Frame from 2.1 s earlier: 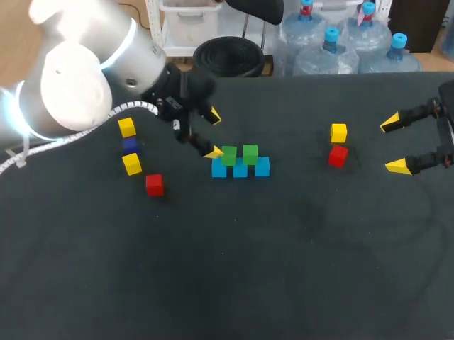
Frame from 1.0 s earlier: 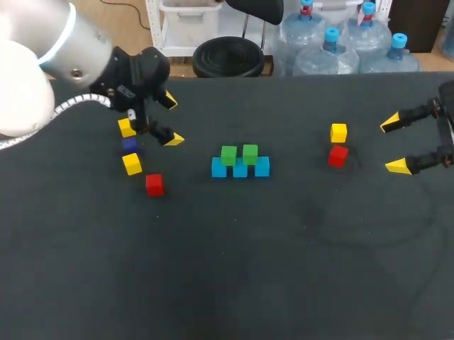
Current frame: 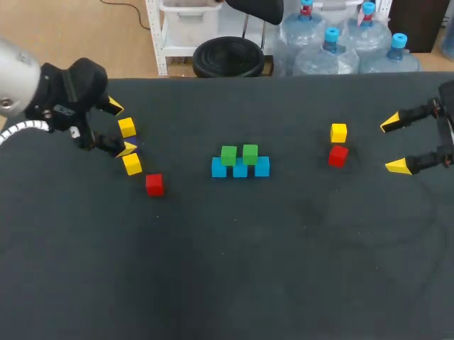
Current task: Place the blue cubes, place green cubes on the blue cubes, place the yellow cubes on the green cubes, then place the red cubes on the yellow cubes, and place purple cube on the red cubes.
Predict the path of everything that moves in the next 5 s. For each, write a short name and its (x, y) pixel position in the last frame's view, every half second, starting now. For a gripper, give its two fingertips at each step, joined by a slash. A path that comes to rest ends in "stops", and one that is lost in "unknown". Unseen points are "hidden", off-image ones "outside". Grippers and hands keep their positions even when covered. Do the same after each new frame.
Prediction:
yellow cube: (132, 164) (132, 164) (132, 164) (132, 164) (132, 164) (132, 164) (133, 165) (134, 161) (153, 151) (176, 139) (199, 131)
robot's left gripper: (120, 112)/(131, 148) (100, 125)/(113, 159) (110, 138)/(121, 173) (113, 143)/(124, 175) (118, 145)/(129, 175) (124, 152)/(134, 177) (125, 158)/(130, 171) (127, 156)/(131, 166) (141, 141)/(144, 152) (165, 121)/(165, 133) (196, 122)/(196, 134)

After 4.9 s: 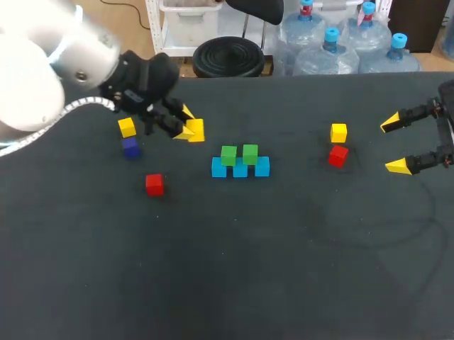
yellow cube: (195, 130) (217, 132) (227, 136) (234, 140) (238, 142) stops
robot's left gripper: (190, 122)/(190, 134) (214, 122)/(214, 134) (228, 128)/(228, 139) (233, 135)/(232, 146) stops

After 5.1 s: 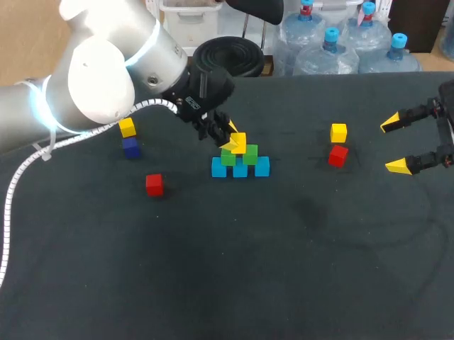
robot's left gripper: (234, 135)/(234, 146) (234, 133)/(234, 148) (230, 111)/(231, 142) (199, 103)/(202, 133) (157, 105)/(164, 136) (117, 109)/(130, 142) (109, 112)/(122, 145) stops
robot's right gripper: (387, 166)/(383, 130) (387, 166)/(383, 130) (387, 166)/(383, 130) (387, 166)/(383, 130) (387, 166)/(383, 130) (387, 166)/(383, 130) (387, 166)/(383, 130) (391, 146)/(387, 109) (365, 136)/(363, 103) (347, 135)/(348, 104) (345, 141)/(346, 112)

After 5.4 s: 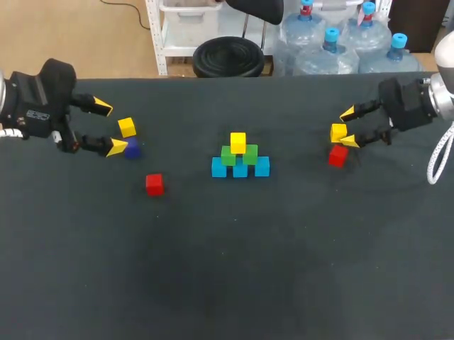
yellow cube: (338, 133) (339, 132) (337, 130) (324, 127) (312, 125) (299, 124) (284, 130) (270, 136) (265, 138) (260, 140) (256, 142)
robot's right gripper: (343, 141)/(343, 119) (341, 135)/(340, 124) (344, 131)/(343, 121) (343, 114)/(345, 104) (322, 118)/(324, 107) (302, 127)/(304, 116) (285, 136)/(286, 125) (274, 139)/(275, 129) (265, 142)/(266, 132) (261, 145)/(262, 135) (259, 145)/(261, 135)

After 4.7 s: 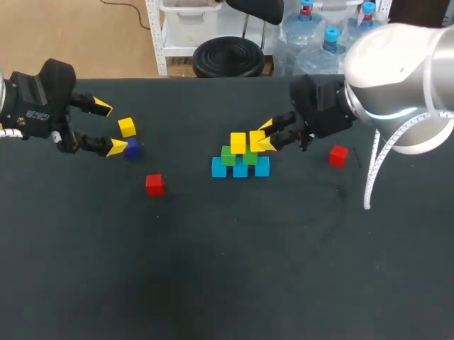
robot's right gripper: (261, 145)/(262, 134) (258, 146)/(260, 135) (257, 147)/(258, 136) (257, 147)/(259, 136) (257, 147)/(258, 136) (257, 147)/(258, 137) (256, 147)/(258, 137) (256, 154)/(260, 129) (266, 152)/(271, 126) (275, 144)/(276, 139) (272, 145)/(272, 145)

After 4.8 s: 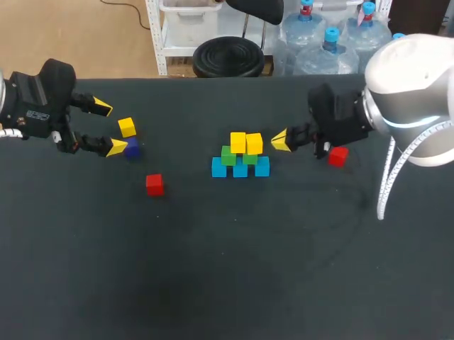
robot's left gripper: (109, 112)/(122, 145) (109, 112)/(122, 145) (109, 112)/(122, 145) (109, 112)/(122, 145) (109, 112)/(122, 145) (109, 112)/(122, 145) (109, 112)/(122, 145) (109, 112)/(122, 145) (109, 112)/(122, 145) (100, 115)/(113, 150) (98, 102)/(110, 135)
robot's right gripper: (275, 144)/(275, 144) (269, 146)/(269, 146) (266, 146)/(266, 146) (266, 147)/(266, 146) (265, 148)/(265, 147) (267, 148)/(267, 147) (291, 144)/(291, 144) (318, 146)/(320, 127) (326, 151)/(329, 121) stops

